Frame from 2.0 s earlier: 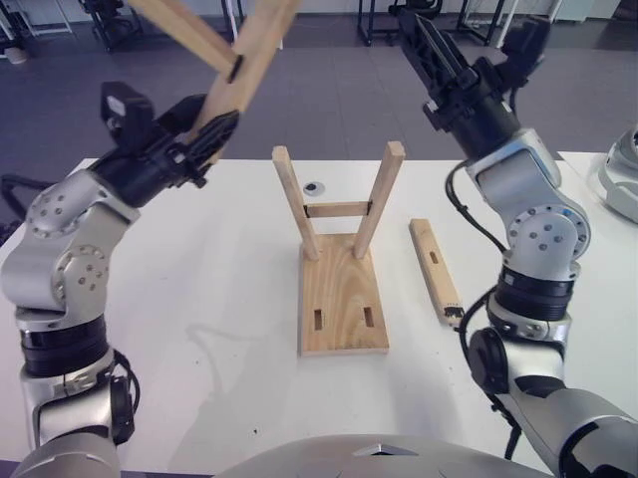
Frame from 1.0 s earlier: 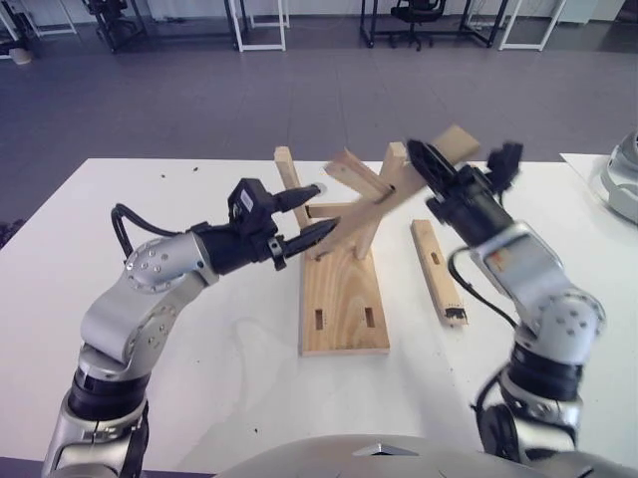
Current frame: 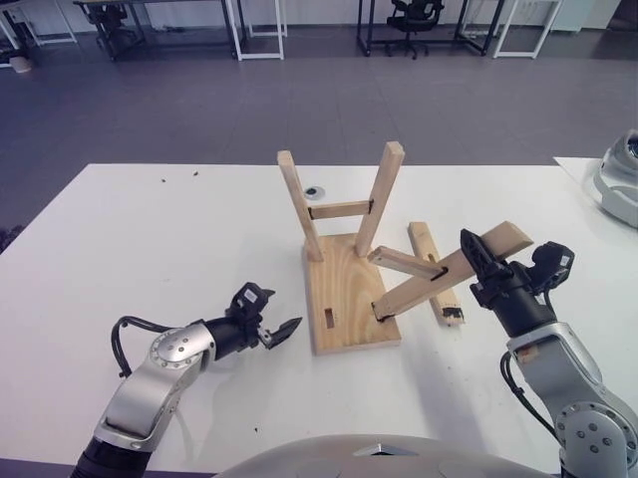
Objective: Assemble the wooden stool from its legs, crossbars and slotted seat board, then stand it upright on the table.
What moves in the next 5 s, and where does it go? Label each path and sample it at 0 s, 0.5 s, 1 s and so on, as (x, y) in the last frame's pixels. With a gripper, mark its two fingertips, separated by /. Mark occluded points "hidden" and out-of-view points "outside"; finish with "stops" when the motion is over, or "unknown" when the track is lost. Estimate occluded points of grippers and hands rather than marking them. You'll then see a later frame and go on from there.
wooden seat board with two braced legs: (348, 260) (358, 253) (363, 247) (367, 243) (366, 243) (366, 243) (364, 242) (365, 242) (367, 242) (366, 242) (346, 242)
wooden leg with crossbar: (445, 271) (431, 251) (433, 248) (435, 245) (435, 244) (435, 244) (435, 243) (436, 243) (438, 243) (434, 244) (394, 252)
slotted wooden leg: (436, 273) (438, 274) (438, 273) (437, 272) (437, 271) (437, 271) (451, 81) (415, 5) (333, 20) (269, 120) (250, 250)
left gripper: (302, 318)/(275, 292) (311, 296)/(281, 272) (313, 287)/(283, 265) (312, 277)/(281, 256) (299, 257)/(267, 238) (302, 257)/(270, 239) outside outside outside outside (220, 210)/(206, 218)
right gripper: (463, 229)/(483, 239) (434, 210)/(460, 210) (436, 181)/(467, 177) (438, 174)/(472, 165) (439, 253)/(465, 236) (424, 280)/(452, 272) (433, 88)/(478, 78) (397, 22)/(446, 0) (381, 30)/(434, 0) (417, 128)/(460, 104) (390, 290)/(405, 265)

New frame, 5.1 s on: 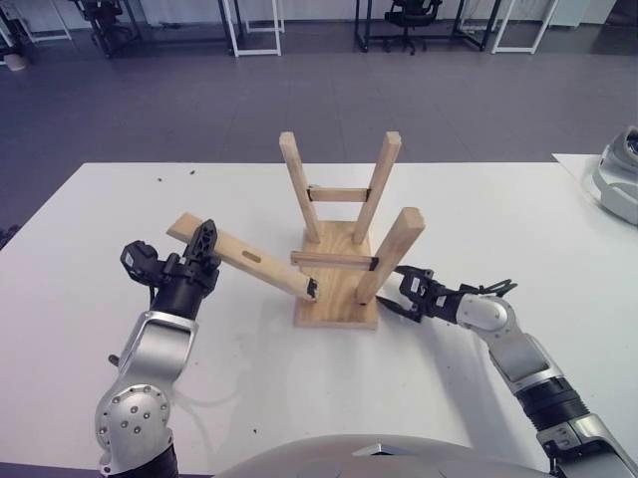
wooden seat board with two braced legs: (337, 242) (329, 237) (330, 238) (332, 238) (342, 240) (352, 242) (352, 244) (352, 242) (352, 241) (358, 262) (365, 277)
wooden leg with crossbar: (376, 256) (351, 254) (353, 254) (357, 255) (375, 257) (392, 259) (393, 260) (393, 258) (394, 259) (368, 290) (348, 308)
slotted wooden leg: (243, 257) (232, 245) (251, 240) (269, 237) (284, 243) (298, 249) (301, 249) (302, 248) (301, 249) (286, 253) (279, 252)
left gripper: (211, 219)/(199, 227) (206, 207)/(193, 215) (240, 201)/(218, 210) (272, 197)/(241, 205) (298, 201)/(259, 203) (325, 205)/(277, 201) (327, 145)/(293, 138) (334, 89)/(295, 75) (309, 57)/(271, 49) (249, 168)/(218, 150) (259, 296)/(236, 263)
right gripper: (376, 296)/(391, 268) (361, 296)/(373, 266) (366, 279)/(381, 249) (375, 260)/(394, 232) (403, 233)/(428, 211) (431, 205)/(462, 190) (383, 160)/(410, 142) (429, 67)/(457, 59) (427, 104)/(457, 93) (425, 112)/(458, 90) (406, 193)/(431, 173)

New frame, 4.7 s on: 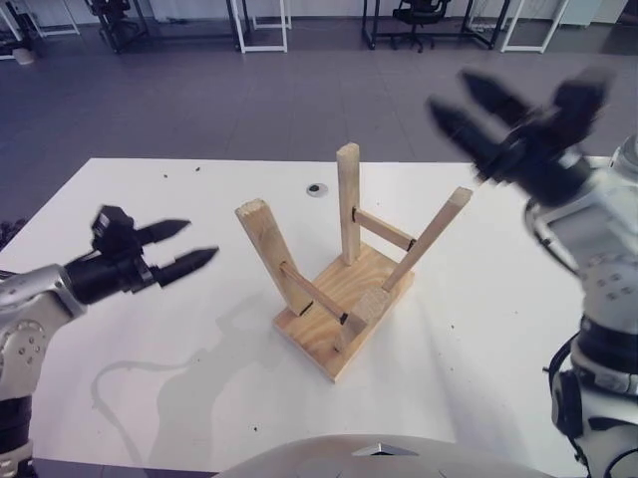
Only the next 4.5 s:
wooden seat board with two braced legs: (363, 277) (367, 277) (356, 273) (346, 269) (351, 281) (357, 293) (352, 291) (352, 241) (352, 254) (351, 284)
wooden leg with crossbar: (350, 311) (346, 307) (382, 295) (418, 284) (410, 257) (403, 231) (399, 230) (411, 193) (410, 215) (405, 253)
slotted wooden leg: (275, 256) (282, 249) (280, 269) (278, 289) (288, 261) (297, 233) (292, 230) (282, 200) (283, 223) (287, 259)
left gripper: (218, 249)/(190, 222) (286, 327)/(266, 290) (279, 326)/(255, 292) (271, 326)/(243, 295) (273, 338)/(254, 302) (274, 351)/(265, 310) (281, 324)/(272, 297) (256, 250)/(249, 241) (222, 217)/(214, 214) (187, 198)/(177, 196)
right gripper: (429, 100)/(462, 72) (391, 256)/(411, 240) (403, 291)/(419, 270) (416, 326)/(428, 301) (422, 324)/(429, 293) (428, 322)/(431, 286) (410, 320)/(425, 292) (436, 238)/(446, 230) (450, 220)/(459, 217) (458, 222)/(469, 221)

